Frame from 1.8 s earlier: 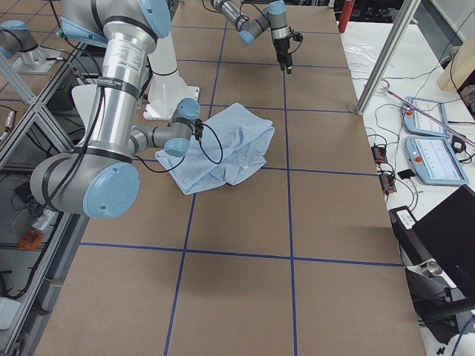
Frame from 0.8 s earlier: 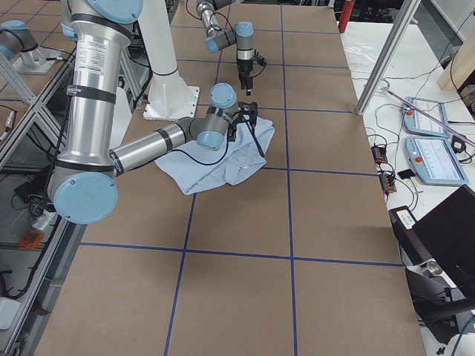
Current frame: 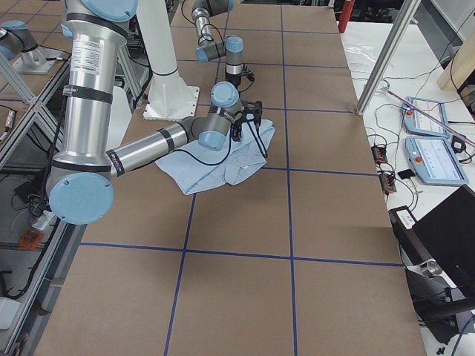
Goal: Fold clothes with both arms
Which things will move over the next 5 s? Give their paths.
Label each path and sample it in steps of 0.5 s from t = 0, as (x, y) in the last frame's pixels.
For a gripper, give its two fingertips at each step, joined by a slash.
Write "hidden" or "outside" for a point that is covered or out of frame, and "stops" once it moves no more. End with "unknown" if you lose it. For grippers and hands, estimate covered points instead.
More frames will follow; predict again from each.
light blue shirt: (217, 149) (217, 149) (217, 149) (229, 140) (244, 128) (255, 123) (267, 117) (271, 115) stops
robot's left gripper: (231, 104)/(235, 110) (231, 106)/(234, 111) (232, 107)/(232, 107) (245, 100)/(245, 100) (274, 93)/(274, 93) (303, 91)/(303, 91) (313, 90)/(314, 91) (315, 81)/(318, 86) (302, 66)/(305, 71) (286, 58)/(288, 63) (280, 62)/(282, 67)
robot's right gripper: (241, 116)/(240, 137) (241, 117)/(240, 137) (242, 117)/(240, 138) (244, 122)/(242, 142) (247, 124)/(245, 144) (249, 125)/(247, 145) (250, 125)/(248, 145) (252, 122)/(251, 141) (250, 112)/(250, 128) (240, 103)/(243, 115) (229, 104)/(233, 114)

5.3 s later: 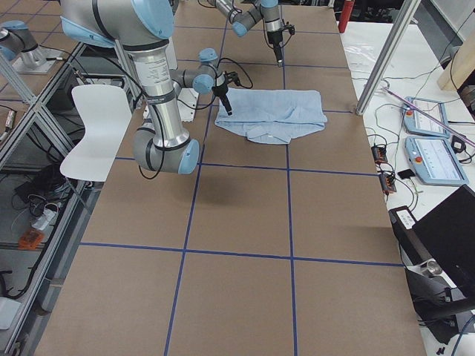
robot's right gripper: (225, 105)/(230, 115) (223, 109)/(229, 118) (223, 112)/(228, 121) (225, 114)/(230, 123) (232, 120)/(238, 128) (234, 131)/(241, 140) (242, 117)/(249, 126) (242, 106)/(249, 115) (235, 107)/(242, 115) (236, 110)/(241, 117) (238, 113)/(240, 114)

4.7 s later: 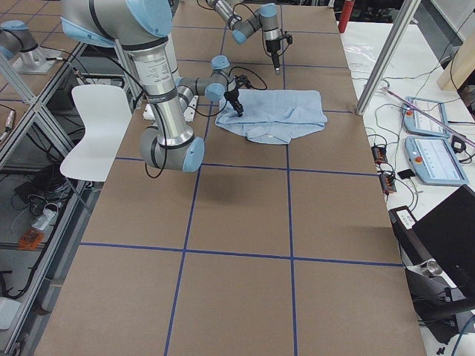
robot's right gripper: (236, 111)/(241, 116) (239, 113)/(239, 113) (243, 112)/(243, 112) (244, 129)/(245, 129) (247, 135)/(252, 142) (260, 115)/(267, 125) (268, 110)/(275, 119) (271, 113)/(278, 122) (276, 113)/(283, 122) (284, 115)/(291, 123) (285, 119)/(293, 128)

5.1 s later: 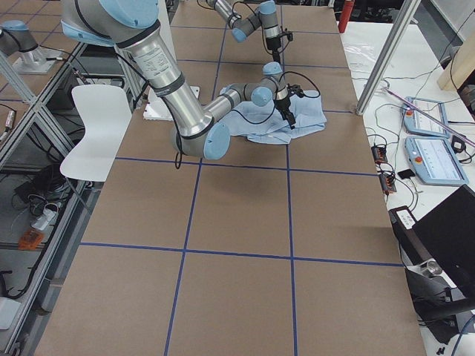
robot's left gripper: (278, 69)/(279, 74) (277, 69)/(278, 74) (277, 70)/(278, 74) (276, 69)/(277, 73) (262, 71)/(264, 74) (232, 80)/(235, 86) (221, 88)/(224, 95) (224, 91)/(226, 95) stops
robot's right gripper: (285, 120)/(293, 129) (287, 124)/(295, 133) (299, 137)/(309, 146) (300, 134)/(309, 144) (278, 125)/(284, 139) (250, 117)/(251, 133) (240, 115)/(239, 130) (239, 114)/(238, 130) (239, 114)/(238, 130) (231, 112)/(227, 127) (224, 112)/(215, 124)

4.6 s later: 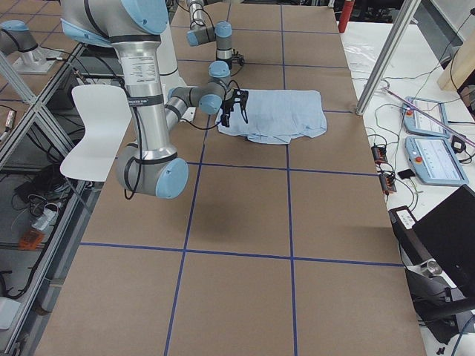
light blue shirt: (272, 115) (272, 115) (272, 115) (272, 115) (272, 115) (272, 115) (272, 115) (272, 115) (264, 113) (254, 110) (244, 109)
robot's left gripper: (226, 93)/(226, 93) (226, 92)/(226, 92) (226, 92)/(227, 92) (227, 92)/(227, 92) (227, 92)/(227, 92) (227, 92)/(227, 92) (227, 92)/(227, 92) (228, 92)/(228, 92) (226, 87)/(226, 87) (217, 72)/(217, 72) (204, 65)/(204, 65)
robot's right gripper: (230, 112)/(225, 126) (223, 113)/(215, 124) (223, 116)/(213, 126) (225, 113)/(215, 123) (226, 114)/(217, 124) (226, 117)/(216, 126) (223, 121)/(219, 124) (221, 118)/(221, 119) (220, 112)/(220, 112) (209, 97)/(209, 98) (194, 84)/(193, 85)

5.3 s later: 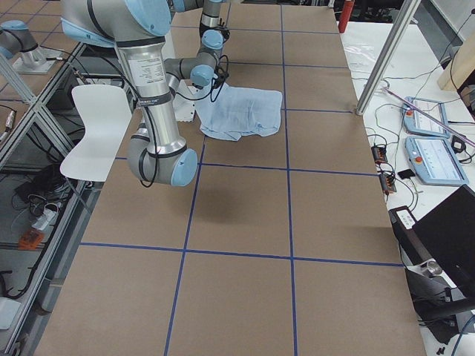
light blue shirt: (237, 110) (242, 111) (247, 111) (251, 112) (253, 112) stops
robot's left gripper: (203, 64)/(203, 64) (220, 68)/(220, 68) (244, 69)/(245, 69) (258, 74)/(258, 74) (267, 78)/(267, 78) (270, 83)/(270, 83) (269, 81)/(272, 84) (272, 74)/(278, 79) (273, 68)/(277, 73) (273, 65)/(278, 70) (274, 64)/(279, 69)
robot's right gripper: (200, 88)/(199, 89) (221, 93)/(221, 94) (241, 96)/(241, 97) (257, 98)/(257, 98) (267, 103)/(267, 103) (270, 107)/(269, 108) (270, 108)/(266, 114) (270, 100)/(264, 113) (264, 100)/(262, 113) (271, 103)/(271, 114) (289, 105)/(289, 116)

